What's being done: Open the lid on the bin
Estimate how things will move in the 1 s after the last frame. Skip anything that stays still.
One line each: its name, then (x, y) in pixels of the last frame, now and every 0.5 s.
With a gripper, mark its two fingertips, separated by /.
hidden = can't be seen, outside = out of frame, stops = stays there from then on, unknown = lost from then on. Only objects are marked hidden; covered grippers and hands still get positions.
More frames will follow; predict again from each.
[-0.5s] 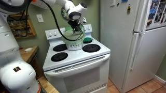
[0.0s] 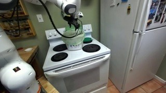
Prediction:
gripper: (76, 31)/(71, 28) (74, 27)/(68, 25) (74, 27)/(67, 25)

